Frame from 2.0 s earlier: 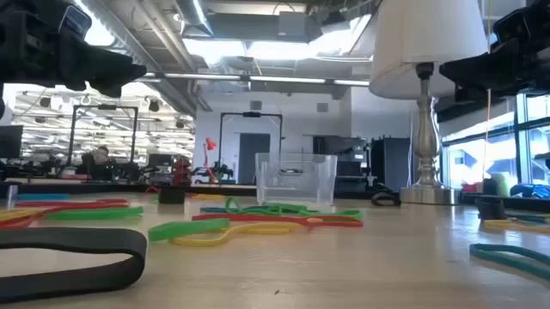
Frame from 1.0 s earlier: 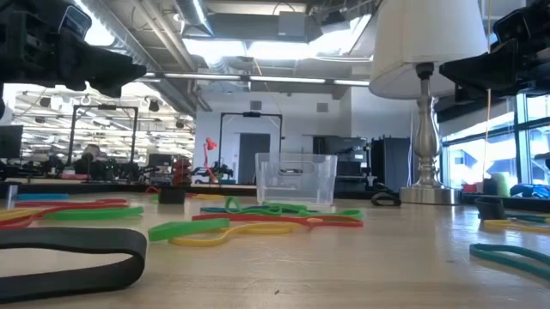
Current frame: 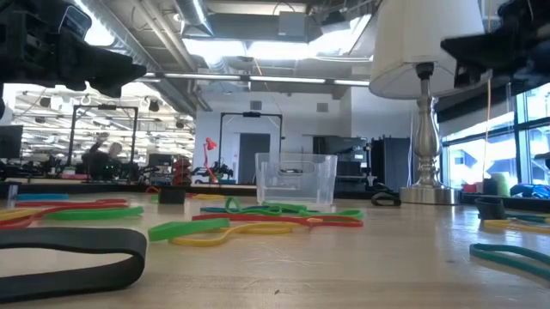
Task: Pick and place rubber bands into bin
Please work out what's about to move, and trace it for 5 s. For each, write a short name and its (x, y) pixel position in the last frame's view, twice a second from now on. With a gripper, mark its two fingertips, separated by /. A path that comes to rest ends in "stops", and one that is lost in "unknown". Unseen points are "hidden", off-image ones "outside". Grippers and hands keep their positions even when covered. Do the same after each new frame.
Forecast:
black rubber band: (491, 209) (491, 209) (491, 209) (491, 209) (493, 209) (440, 174) (385, 166) (333, 166) (290, 169) (286, 181) (282, 193)
robot's right gripper: (444, 39)/(443, 39) (384, 34)/(384, 34) (443, 127)/(443, 127) (482, 193)/(498, 195) (508, 209)/(517, 209) (457, 177)/(458, 177) (365, 92)/(365, 93) (293, 117)/(293, 117) (293, 166)/(293, 166) (296, 165)/(304, 167) (296, 96)/(300, 99)

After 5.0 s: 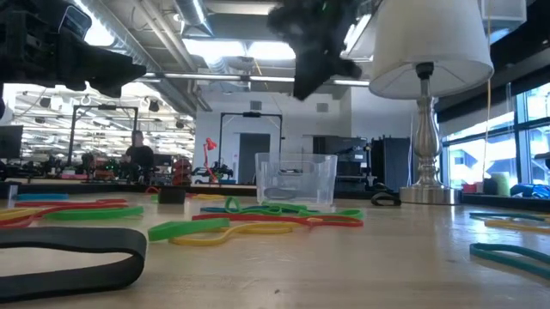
blue rubber band: (42, 197) (42, 197) (42, 197) (42, 197) (42, 197) (42, 197) (42, 197) (61, 189) (153, 159) (219, 163) (284, 167)
robot's left gripper: (145, 71)/(132, 63) (145, 67)/(132, 57) (150, 75)/(143, 60) (156, 85)/(160, 79) (84, 151)/(83, 151) (53, 181)/(53, 184) (37, 194)/(38, 197) (51, 196)/(51, 196) (173, 131)/(173, 131) (277, 104)/(277, 104) (292, 159)/(294, 159)
robot's right gripper: (296, 96)/(300, 99) (363, 90)/(363, 90) (446, 123)/(446, 123) (445, 158)/(445, 158) (435, 158)/(435, 159) (419, 135)/(419, 135) (409, 129)/(409, 130) (408, 129)/(408, 129) (408, 129)/(408, 129) (407, 126)/(407, 127) (400, 113)/(400, 114)

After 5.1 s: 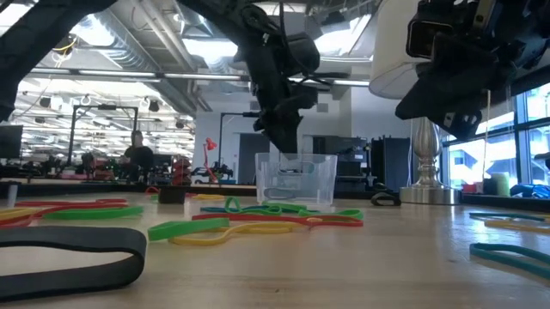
blue rubber band: (297, 168) (294, 183) (292, 195) stops
yellow rubber band: (519, 225) (519, 225) (519, 225) (519, 225) (519, 225) (519, 225) (522, 219) (475, 162) (423, 116) (398, 105) (394, 121)
thin teal rubber band: (507, 216) (507, 216) (507, 216) (507, 216) (507, 216) (507, 216) (505, 216) (495, 210) (466, 199) (424, 189) (406, 195)
robot's left gripper: (292, 160)/(295, 159) (286, 160)/(292, 159) (283, 120)/(285, 119) (249, 70)/(249, 70) (184, 58)/(184, 58) (165, 50)/(165, 50) stops
robot's right gripper: (400, 113)/(400, 114) (401, 114)/(401, 115) (395, 116)/(395, 116) (367, 88)/(367, 88) (446, 123)/(448, 124) (498, 213)/(523, 212) (512, 242)/(516, 242) (447, 120)/(447, 120) (420, 55)/(420, 55) (393, 44)/(393, 44) (391, 43)/(391, 43)

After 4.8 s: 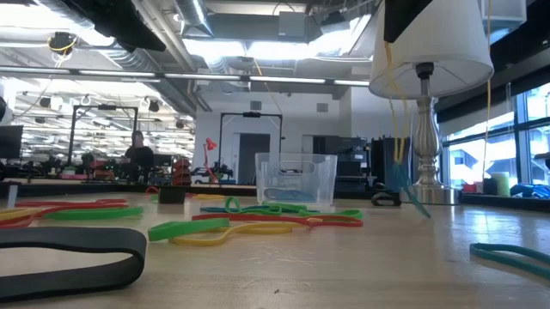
yellow rubber band: (395, 103) (392, 149) (395, 184) (392, 185) (385, 198) (385, 203) (387, 204) (389, 205) (391, 205) stops
thin teal rubber band: (409, 189) (402, 205) (403, 213) (404, 214) (404, 214) (404, 214) (404, 214) (404, 214) (404, 214) (366, 153) (310, 85)
robot's left gripper: (164, 49)/(164, 49) (164, 49)/(164, 49) (171, 41)/(171, 41) (184, 34)/(184, 34) (188, 42)/(188, 42) stops
robot's right gripper: (390, 43)/(390, 43) (431, 68)/(431, 68) (479, 147)/(479, 147) (413, 155)/(413, 155) (407, 180)/(412, 178) (379, 185)/(393, 183) (390, 192)/(399, 192) (391, 211)/(400, 210) (398, 218)/(399, 217) (379, 159)/(379, 159) (308, 48)/(309, 48)

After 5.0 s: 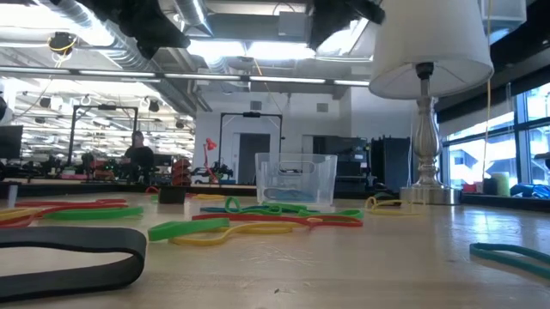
thin teal rubber band: (311, 82) (301, 129) (297, 166) (295, 186) (295, 192) stops
green rubber band: (94, 213) (94, 213) (94, 213) (94, 213) (94, 213) (94, 213) (94, 213) (106, 200) (150, 150) (198, 106) (254, 95)
red rubber band: (53, 213) (53, 213) (53, 213) (53, 213) (53, 213) (53, 213) (53, 213) (56, 214) (65, 216) (70, 218) (70, 218)
robot's left gripper: (189, 45)/(189, 44) (187, 48)/(187, 47) (183, 53)/(183, 53) (182, 53)/(182, 53) (184, 59)/(184, 59) (200, 85)/(199, 85) (169, 171)/(156, 171) (141, 217)/(127, 220) (154, 177)/(154, 177) (208, 60)/(208, 60) (264, 73)/(264, 73)
robot's right gripper: (310, 50)/(310, 50) (301, 97)/(301, 97) (295, 150)/(297, 150) (302, 137)/(311, 137) (335, 101)/(338, 104) (464, 93)/(464, 95) (480, 116)/(479, 118) (474, 109)/(474, 110) (472, 106)/(472, 107) (471, 104)/(471, 106) (457, 92)/(456, 94)

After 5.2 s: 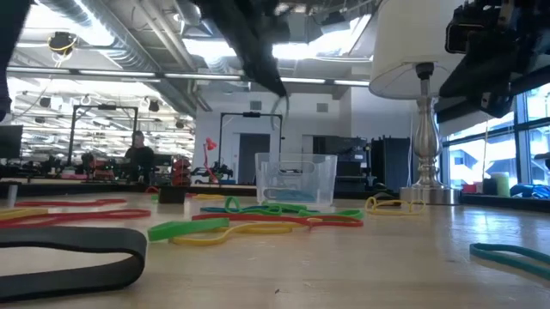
yellow rubber band: (395, 206) (395, 206) (395, 206) (395, 206) (395, 206) (395, 206) (395, 206) (390, 197) (377, 175) (340, 169) (298, 167)
green rubber band: (280, 112) (289, 167) (287, 185) (286, 191) stops
robot's left gripper: (286, 98)/(286, 98) (293, 152)/(293, 152) (287, 152)/(286, 154) (283, 89)/(284, 88) (223, 92)/(223, 92) (173, 87)/(173, 87) (145, 81)/(145, 81) (147, 85)/(147, 85) (136, 91)/(135, 91) stops
robot's right gripper: (442, 93)/(442, 95) (433, 95)/(433, 97) (429, 96)/(429, 98) (430, 96)/(430, 97) (405, 73)/(405, 73) (369, 119)/(369, 120) (409, 184)/(422, 184) (415, 213)/(427, 212) (387, 168)/(388, 168) (319, 71)/(319, 71) (289, 131)/(290, 132)

